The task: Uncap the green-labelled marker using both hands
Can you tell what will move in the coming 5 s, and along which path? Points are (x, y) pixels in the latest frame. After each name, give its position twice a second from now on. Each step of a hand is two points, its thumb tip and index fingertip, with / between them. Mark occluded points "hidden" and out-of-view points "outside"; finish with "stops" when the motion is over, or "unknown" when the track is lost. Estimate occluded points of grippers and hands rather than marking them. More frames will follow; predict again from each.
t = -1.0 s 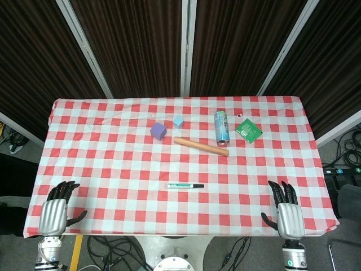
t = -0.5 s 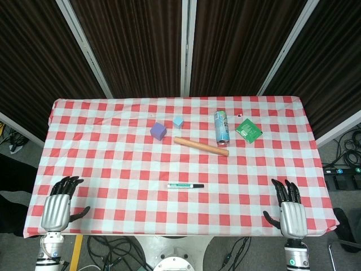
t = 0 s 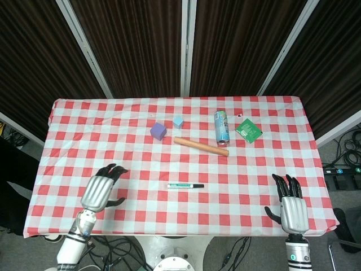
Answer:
green-labelled marker body: (182, 186) (182, 186) (182, 186) (182, 186) (182, 186) (183, 182) (191, 180) (199, 177) (199, 172) stops
black marker cap: (199, 186) (199, 186) (199, 186) (199, 186) (199, 185) (199, 179) (207, 176) (215, 174) stops
left robot hand: (124, 199)/(127, 171) (167, 197)/(172, 178) (179, 192)/(184, 175) (177, 189)/(181, 177) (177, 189)/(180, 179) (177, 187)/(181, 177) (184, 186)/(188, 173) (191, 182)/(196, 169) (191, 178)/(197, 165) stops
right robot hand: (266, 207)/(273, 174) (266, 202)/(273, 169) (265, 202)/(272, 169) (266, 203)/(272, 170) (266, 203)/(274, 171) (266, 203)/(274, 171) (261, 191)/(263, 162) (235, 179)/(230, 160) (218, 177)/(213, 164) (215, 176)/(212, 167) (213, 175)/(210, 168)

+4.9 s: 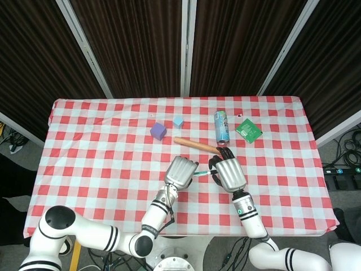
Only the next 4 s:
green-labelled marker body: (200, 173) (199, 174) (199, 174) (199, 175) (196, 173) (187, 171) (178, 170) (173, 172) (171, 172)
black marker cap: (216, 172) (216, 172) (216, 172) (218, 172) hidden (232, 176) (235, 169) stops
left robot hand: (192, 179)/(197, 165) (191, 179)/(197, 166) (192, 180)/(197, 166) (192, 180)/(197, 166) (187, 179)/(192, 165) (178, 177)/(182, 163) (170, 176)/(174, 163) (162, 177)/(168, 160) (135, 174)/(137, 151)
right robot hand: (213, 175)/(210, 168) (212, 175)/(211, 169) (212, 174)/(211, 170) (214, 174)/(213, 169) (219, 173)/(220, 169) (229, 176)/(227, 170) (241, 179)/(239, 161) (258, 182)/(261, 155) (267, 191)/(272, 162)

